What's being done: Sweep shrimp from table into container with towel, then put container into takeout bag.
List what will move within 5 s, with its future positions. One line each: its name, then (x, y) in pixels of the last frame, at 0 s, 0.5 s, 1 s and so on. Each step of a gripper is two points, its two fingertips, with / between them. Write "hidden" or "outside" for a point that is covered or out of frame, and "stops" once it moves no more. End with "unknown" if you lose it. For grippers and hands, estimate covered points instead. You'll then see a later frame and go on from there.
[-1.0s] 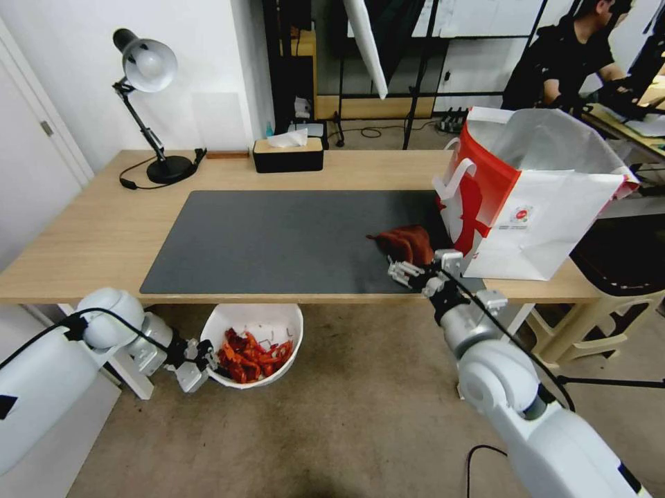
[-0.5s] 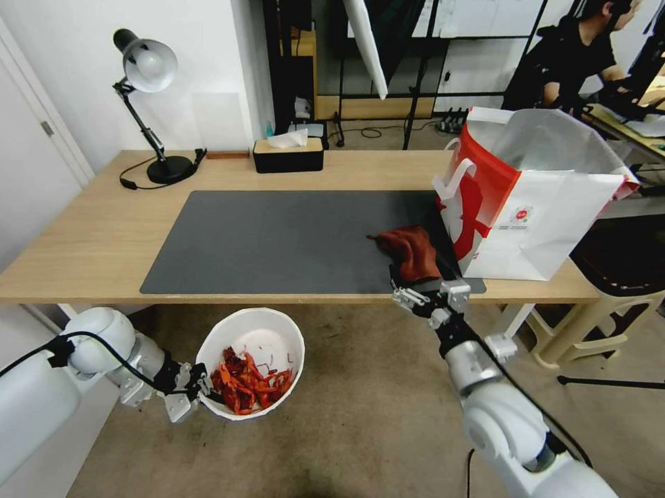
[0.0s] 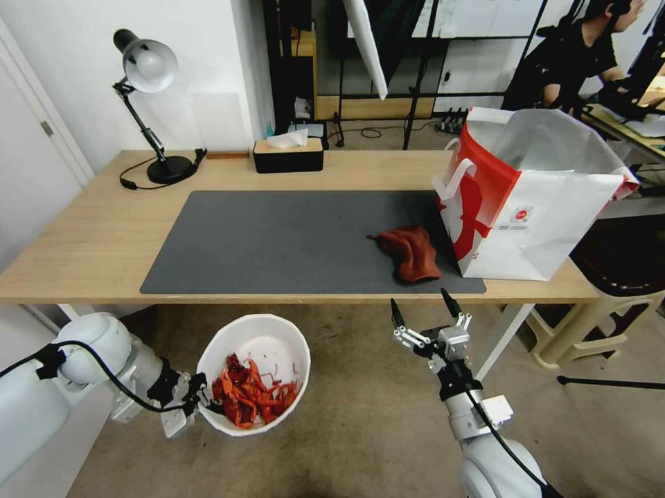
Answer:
white container with shrimp: (253, 375) (259, 332) (265, 289) (271, 246) (310, 183) (369, 133) (412, 75) (485, 69) (524, 85) (547, 87) (570, 88)
robot's left gripper: (222, 412)/(222, 412) (238, 409)/(237, 409) (242, 372)/(242, 372) (251, 299)/(251, 299) (292, 234)/(291, 235) (356, 183)/(356, 183) (396, 132)/(396, 132) (453, 133)/(453, 133) (479, 149)/(479, 149) (495, 145)/(494, 145) (513, 148)/(513, 149)
robot's right gripper: (442, 291)/(394, 301) (433, 310)/(386, 320) (429, 324)/(382, 333) (426, 325)/(380, 335) (425, 326)/(378, 335) (425, 327)/(378, 335) (426, 325)/(380, 334) (431, 324)/(384, 331) (433, 322)/(387, 329) stops

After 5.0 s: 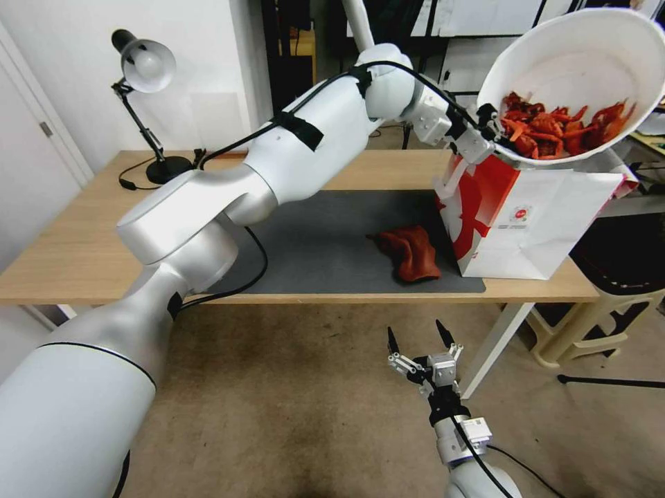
white container with shrimp: (570, 88) (549, 95) hidden hidden hidden hidden hidden hidden hidden hidden hidden
robot's left gripper: (513, 148)/(513, 149) (496, 152)/(495, 152) (500, 151)/(487, 163) (525, 125)/(488, 166) (490, 92)/(496, 146) (445, 111)/(484, 142) (382, 139)/(428, 149) (273, 229)/(317, 242) (246, 264)/(292, 276) (221, 306)/(269, 312) (214, 312)/(261, 317)
robot's right gripper: (436, 322)/(390, 329) (436, 323)/(390, 329) (436, 322)/(390, 329) (434, 323)/(388, 330) (431, 324)/(385, 331) (431, 325)/(385, 332) (433, 324)/(386, 332) (431, 318)/(383, 326) (447, 323)/(396, 327) (451, 320)/(401, 322) (446, 319)/(396, 323)

